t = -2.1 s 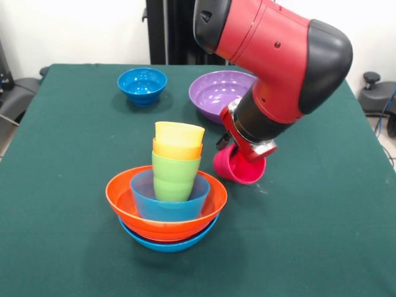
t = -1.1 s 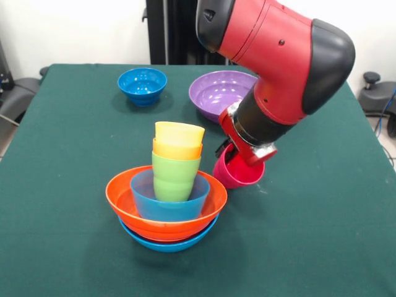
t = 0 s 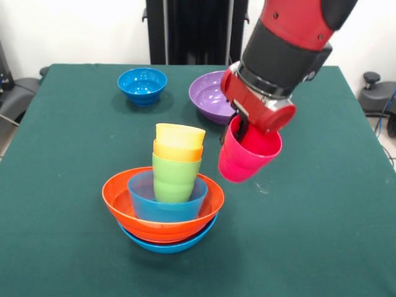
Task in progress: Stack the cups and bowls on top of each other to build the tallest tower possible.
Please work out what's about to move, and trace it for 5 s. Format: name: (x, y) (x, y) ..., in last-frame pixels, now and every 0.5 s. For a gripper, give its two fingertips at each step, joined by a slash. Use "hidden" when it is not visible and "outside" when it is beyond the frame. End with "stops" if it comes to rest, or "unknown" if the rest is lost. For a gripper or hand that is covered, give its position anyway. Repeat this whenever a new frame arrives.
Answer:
pink cup: (248, 149) (255, 127) (264, 101) (259, 74) (251, 62) (236, 57) (226, 60) (215, 66) (200, 79) (192, 93) (190, 102)
gripper: (225, 151)/(225, 151) (231, 132)/(231, 132) (239, 105)/(239, 105) (233, 79)/(233, 79) (225, 68)/(225, 68) (211, 62)/(211, 62) (203, 65)/(203, 65) (194, 71)/(194, 71) (181, 83)/(181, 83) (173, 98)/(173, 98) (173, 110)/(173, 110)

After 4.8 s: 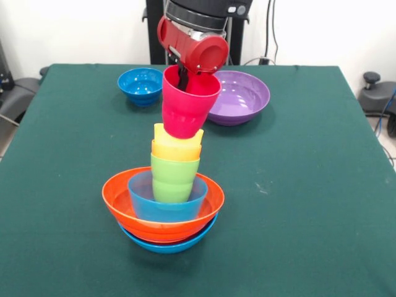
pink cup: (190, 100) (190, 105) (192, 105) (197, 98) (205, 84) (207, 76) (206, 77) (197, 77) (186, 77) (168, 83) (167, 90)
gripper: (172, 107)/(172, 107) (172, 112)/(172, 112) (174, 112)/(174, 112) (178, 107)/(178, 107) (188, 89)/(188, 89) (190, 81)/(190, 81) (188, 82)/(188, 82) (179, 85)/(179, 85) (171, 82)/(171, 82) (153, 87)/(153, 87) (148, 98)/(148, 98)

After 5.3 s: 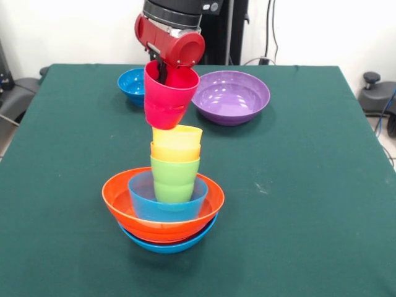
pink cup: (170, 94) (173, 94) (175, 94) (179, 94) (188, 95) (197, 95) (200, 100) (208, 105) (206, 105) (206, 104) (217, 112)
yellow cup: (176, 150) (176, 150) (176, 150) (176, 149) (176, 149) (176, 149) (177, 150) (187, 147) stops
orange cup: (175, 163) (175, 163) (174, 163) (174, 163) (174, 163) (174, 163) (174, 163) (182, 160) stops
gripper: (152, 100)/(152, 100) (156, 101)/(156, 101) (157, 100)/(157, 100) (161, 101)/(161, 101) (169, 101)/(169, 101) (178, 102)/(178, 102) (180, 105)/(180, 105) (191, 111)/(191, 111) (189, 111)/(189, 111) (183, 108)/(183, 108) (196, 116)/(196, 116)

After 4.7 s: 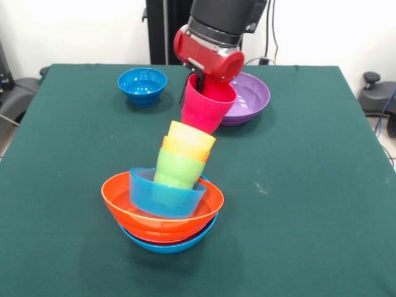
pink cup: (207, 105) (223, 118) (209, 118) (201, 113) (201, 101) (206, 90) (212, 85) (204, 81) (180, 75) (151, 73) (152, 78)
yellow cup: (186, 147) (189, 151) (179, 146) (163, 144) stops
orange cup: (182, 160) (183, 163) (177, 159) (164, 156) stops
green cup: (177, 174) (178, 177) (174, 174) (165, 172) stops
gripper: (187, 110)/(187, 110) (201, 123)/(201, 123) (194, 127)/(194, 127) (181, 120)/(181, 120) (181, 107)/(181, 107) (187, 95)/(187, 95) (195, 88)/(195, 88) (187, 87)/(187, 87) (161, 80)/(161, 80) (129, 78)/(129, 78) (128, 83)/(128, 83)

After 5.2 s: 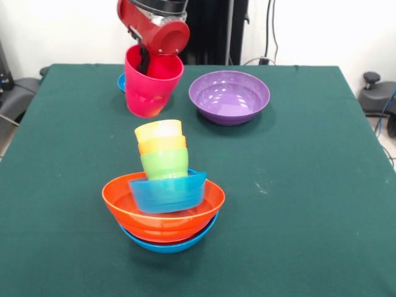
pink cup: (152, 80) (171, 85) (176, 90) (174, 90) (185, 79) (186, 59) (182, 50) (180, 40) (165, 34) (157, 35) (161, 39)
yellow cup: (161, 144) (161, 144) (161, 144) (161, 144) (170, 145) stops
gripper: (134, 85)/(134, 85) (155, 90)/(155, 90) (161, 94)/(161, 94) (160, 95)/(160, 95) (169, 85)/(169, 85) (171, 64)/(171, 64) (165, 55)/(165, 55) (166, 48)/(166, 48) (153, 40)/(153, 40) (143, 41)/(143, 41) (150, 46)/(150, 46)

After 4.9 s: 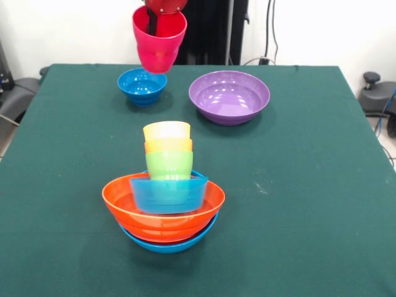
pink cup: (159, 38) (167, 44) (172, 49) (174, 50) (176, 59) (176, 72) (175, 85) (176, 100) (177, 103) (177, 102) (181, 94)
gripper: (148, 45)/(148, 45) (157, 51)/(157, 51) (159, 55)/(159, 55) (160, 55)/(160, 55) (163, 62)/(163, 62) (163, 75)/(163, 75) (161, 90)/(161, 90) (162, 104)/(162, 104) (164, 107)/(164, 107) (163, 108)/(163, 108) (168, 100)/(168, 100)

